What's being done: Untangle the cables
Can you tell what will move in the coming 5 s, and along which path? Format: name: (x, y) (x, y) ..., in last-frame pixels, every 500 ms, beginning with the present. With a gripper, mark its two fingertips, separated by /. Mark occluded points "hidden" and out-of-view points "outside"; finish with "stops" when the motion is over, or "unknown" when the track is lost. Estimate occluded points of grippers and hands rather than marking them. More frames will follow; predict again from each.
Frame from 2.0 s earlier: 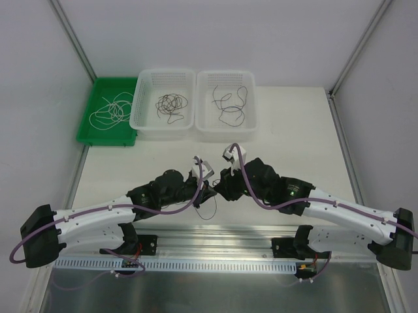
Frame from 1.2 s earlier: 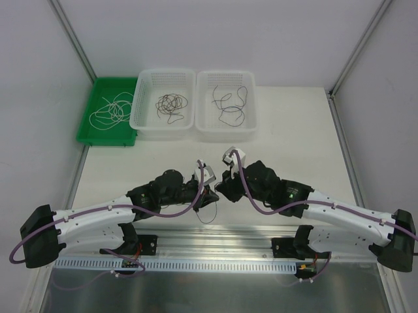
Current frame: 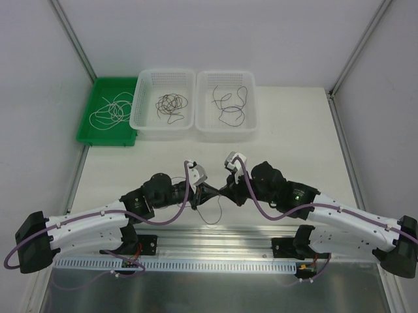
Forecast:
robot's left gripper: (219, 191)/(220, 192) (216, 194)/(217, 194) (213, 189)/(216, 198) (224, 186)/(228, 198) (224, 194)/(224, 195) (217, 188)/(218, 188) (212, 191)/(212, 192) (210, 185)/(211, 186) (210, 182)/(211, 182) stops
robot's right gripper: (219, 192)/(219, 192) (223, 189)/(223, 189) (225, 188)/(225, 188) (222, 191)/(222, 191) (223, 191)/(223, 191) (224, 187)/(224, 187) (238, 176)/(238, 176) (227, 183)/(229, 181) (217, 187)/(219, 185) (213, 180)/(216, 178) (212, 181)/(212, 181)

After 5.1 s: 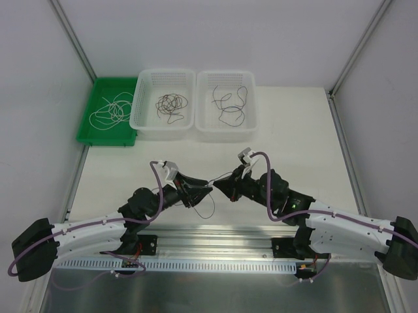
robot's left gripper: (208, 181)/(212, 186) (206, 177)/(214, 190) (214, 186)/(214, 187) (211, 190)/(211, 191) (211, 189)/(212, 190) (212, 186)/(213, 187) (214, 189)/(215, 189) (215, 189)/(215, 190) (215, 189)/(218, 193) (215, 188)/(221, 198) (222, 192)/(222, 193)
robot's right gripper: (214, 182)/(214, 182) (217, 183)/(217, 183) (217, 189)/(217, 189) (229, 177)/(229, 177) (225, 183)/(226, 183) (216, 190)/(219, 187) (215, 190)/(217, 188) (218, 188)/(221, 185) (218, 188)/(218, 188) (222, 183)/(222, 183) (223, 182)/(223, 182)

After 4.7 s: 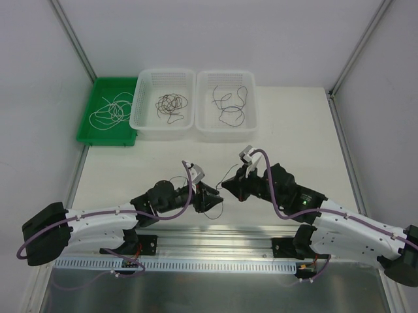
robot's left gripper: (220, 192)/(223, 198) (221, 191)/(221, 191) (224, 190)/(225, 190) (224, 192)/(224, 193) (220, 189)/(222, 191) (213, 181)/(220, 191) (218, 184)/(223, 191) (224, 188)/(224, 188) (224, 197)/(224, 197) (214, 203)/(214, 204) (208, 180)/(216, 200)
robot's right gripper: (222, 183)/(222, 183) (222, 182)/(222, 182) (226, 181)/(226, 181) (223, 185)/(223, 185) (232, 179)/(232, 179) (229, 185)/(229, 185) (226, 188)/(226, 188) (227, 187)/(227, 187) (227, 190)/(227, 190) (216, 198)/(216, 198) (222, 186)/(222, 186)

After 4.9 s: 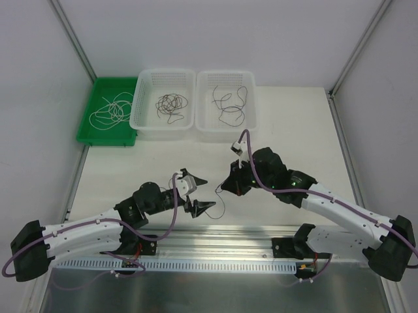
thin dark cable: (196, 199) (199, 199) (200, 198) (200, 199) (201, 201) (201, 201) (201, 201) (202, 200) (204, 198) (210, 188) (212, 153)
robot's left gripper: (208, 182)/(216, 201) (214, 176)/(222, 190) (221, 181)/(225, 189) (222, 186)/(223, 187) (214, 194)/(215, 198) (216, 173)/(227, 189) (222, 185)/(229, 195) (228, 191)/(228, 191) (216, 189)/(217, 190) (191, 184)/(204, 191) (169, 160)/(188, 159)
robot's right gripper: (222, 186)/(222, 186) (226, 186)/(226, 186) (225, 185)/(225, 185) (227, 184)/(227, 184) (234, 182)/(234, 182) (232, 187)/(232, 187) (232, 187)/(232, 187) (232, 188)/(232, 188) (237, 178)/(237, 178) (250, 164)/(250, 164) (257, 67)/(257, 67)

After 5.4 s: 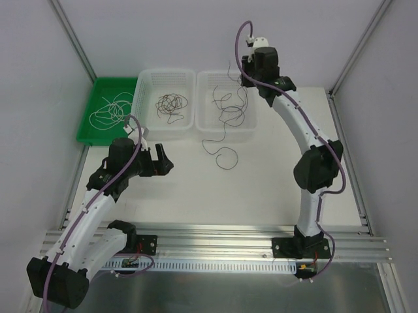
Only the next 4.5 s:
thin dark cable: (226, 125) (225, 135) (225, 135) (226, 133) (228, 127) (227, 113) stops
robot's left gripper: (152, 164)/(173, 164) (143, 164)/(165, 165) (142, 164)/(165, 165) (142, 165)/(164, 165) (140, 164)/(163, 164) (139, 164)/(161, 164) (139, 165)/(161, 164) (135, 162)/(158, 162) (104, 171)/(130, 171) (97, 179)/(124, 178)
robot's right gripper: (243, 76)/(246, 75) (239, 112)/(254, 110) (238, 161)/(250, 162) (236, 159)/(242, 160) (237, 155)/(237, 155) (250, 80)/(250, 80) (231, 100)/(250, 98) (297, 95)/(324, 99) (331, 161)/(362, 168) (330, 186)/(360, 192)

